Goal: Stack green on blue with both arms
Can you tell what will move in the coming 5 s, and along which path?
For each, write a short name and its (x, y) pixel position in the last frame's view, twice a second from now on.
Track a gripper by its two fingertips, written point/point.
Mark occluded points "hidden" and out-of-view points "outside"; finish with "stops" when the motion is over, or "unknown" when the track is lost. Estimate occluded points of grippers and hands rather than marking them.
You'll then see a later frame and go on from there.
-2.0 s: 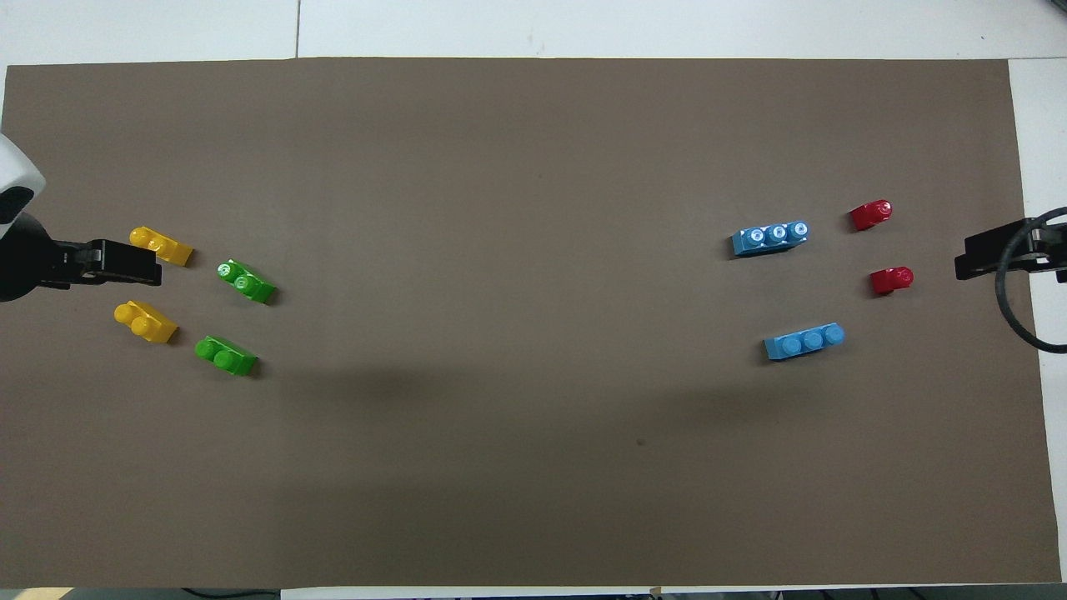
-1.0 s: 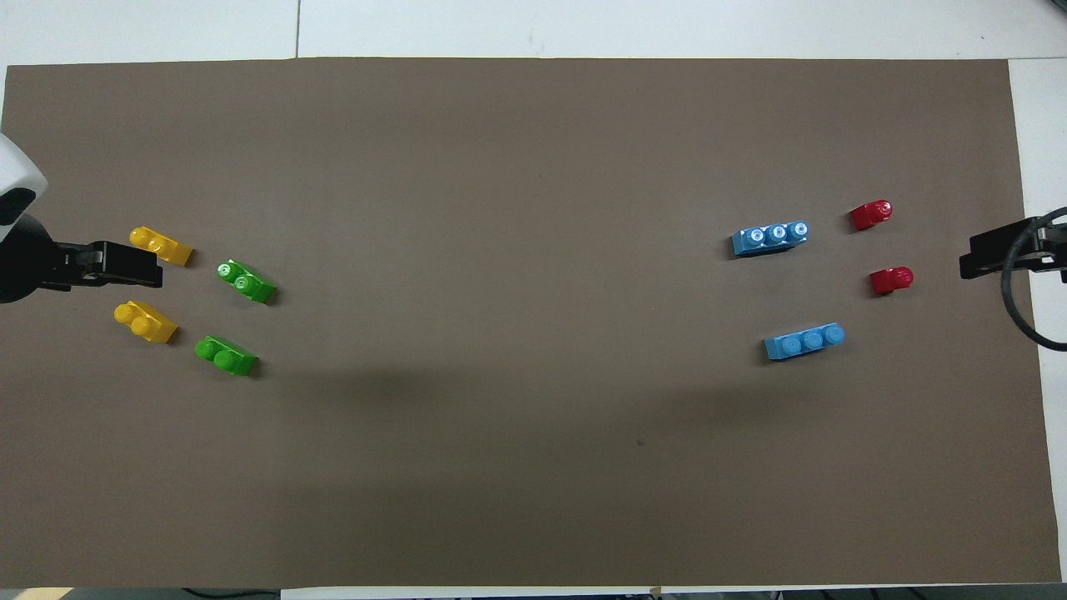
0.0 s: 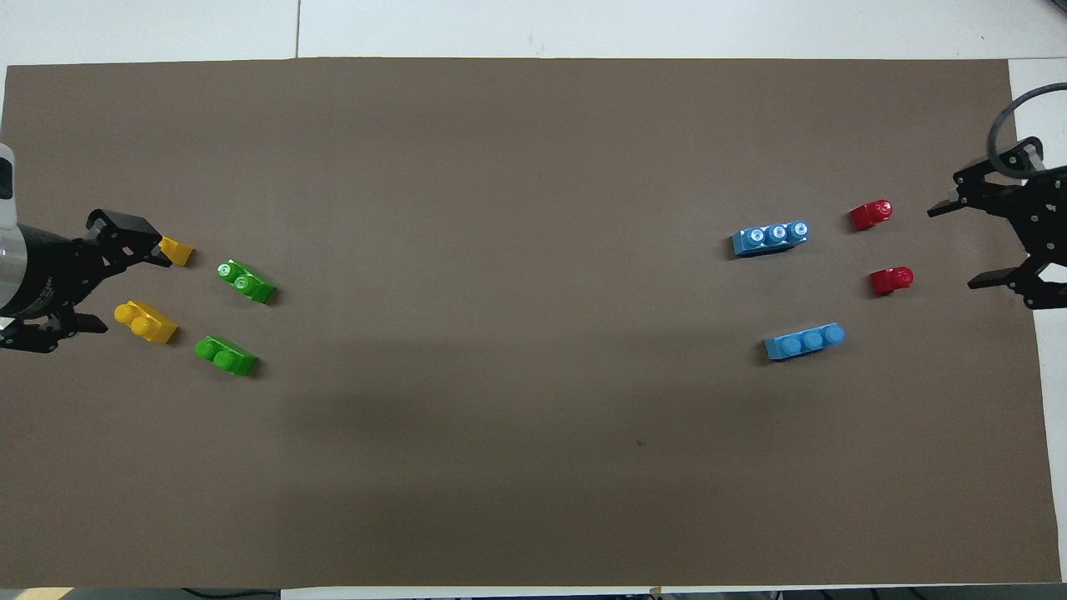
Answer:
green brick: (247, 282) (247, 282) (247, 282) (247, 282) (247, 282) (247, 282) (247, 282) (247, 282) (247, 282) (246, 279) (250, 260)
long blue brick: (770, 238) (770, 238) (770, 238) (770, 238) (770, 238) (770, 238) (770, 238) (770, 236) (770, 232) (755, 199) (668, 173)
robot's left gripper: (158, 261)/(96, 320) (178, 258)/(135, 324) (210, 243)/(174, 303) (222, 237)/(190, 294) (229, 232)/(200, 287) (235, 237)/(207, 289) (240, 240)/(213, 292) (247, 248)/(221, 299) (247, 248)/(224, 295) (241, 259)/(232, 279) (240, 246)/(230, 266)
robot's right gripper: (978, 276)/(939, 213) (917, 268)/(904, 204) (844, 259)/(832, 205) (821, 252)/(811, 201) (803, 239)/(795, 189) (790, 239)/(781, 191) (787, 246)/(777, 199) (788, 249)/(779, 204) (783, 238)/(778, 217) (790, 210)/(785, 187) (688, 190)/(684, 165)

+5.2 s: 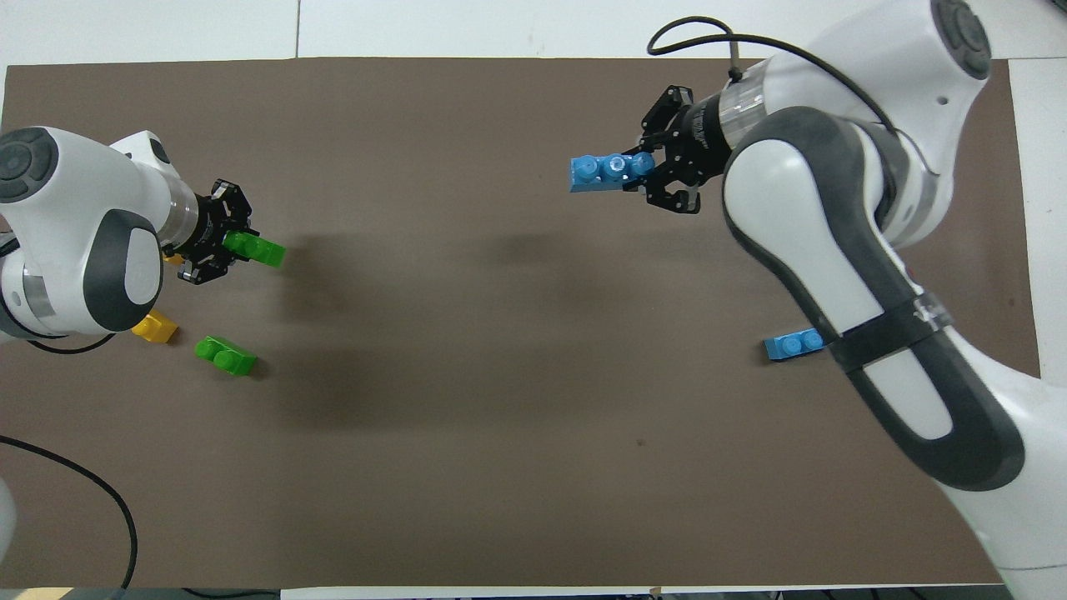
green brick: (253, 248) (312, 224) (394, 242) (437, 256) (462, 263) (474, 261) (488, 262) (492, 262) stops
long blue brick: (612, 172) (521, 209) (505, 240) (510, 259) (513, 269) stops
robot's left gripper: (248, 233)/(239, 254) (303, 210)/(299, 234) (379, 229)/(376, 254) (416, 245)/(416, 270) (446, 254)/(446, 278) (456, 251)/(457, 274) (466, 252)/(467, 275) (473, 251)/(473, 273) (478, 256)/(478, 278) (480, 258)/(480, 280) (461, 239)/(457, 298)
robot's right gripper: (634, 185)/(632, 159) (536, 223)/(535, 198) (521, 252)/(521, 229) (526, 269)/(527, 248) (520, 281)/(521, 260) stops

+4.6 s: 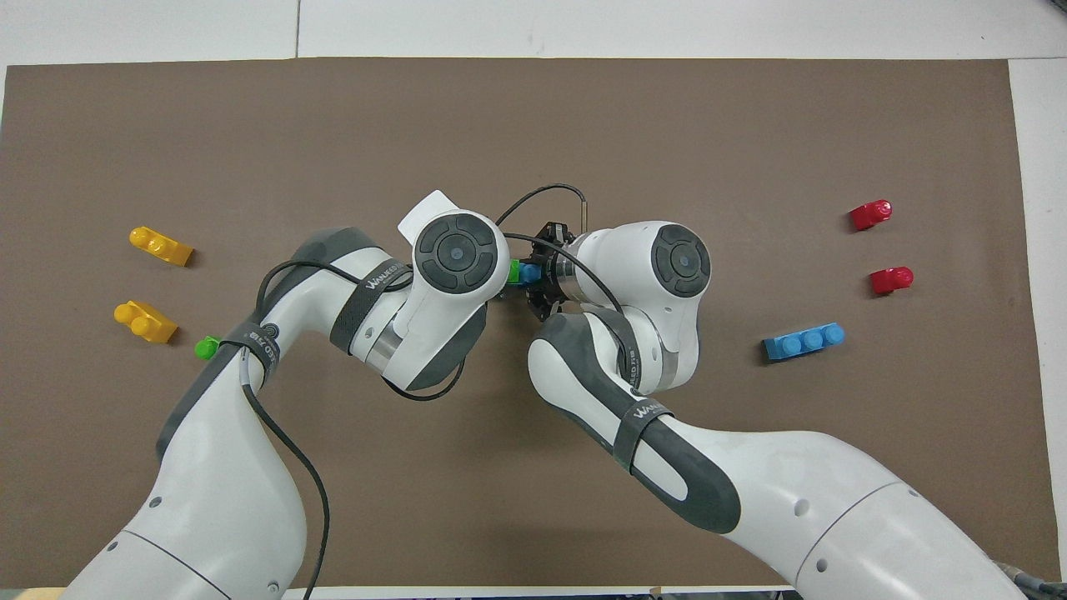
robot's left gripper: (479, 257)/(479, 282) (448, 236)/(443, 298) (361, 207)/(354, 273) (297, 201)/(273, 264) (227, 213)/(169, 260) (167, 241)/(87, 265) (136, 272)/(45, 287) (139, 287)/(48, 293) (134, 281)/(46, 291) (139, 280)/(51, 290) (140, 271)/(53, 282)
robot's right gripper: (524, 283)/(526, 263) (531, 291)/(534, 259) (554, 279)/(561, 226) (656, 244)/(643, 180) (771, 233)/(729, 183) (874, 237)/(808, 209) (977, 268)/(894, 259) (987, 286)/(900, 279) (993, 284)/(905, 277) (985, 284)/(898, 278) (1009, 285)/(917, 280)

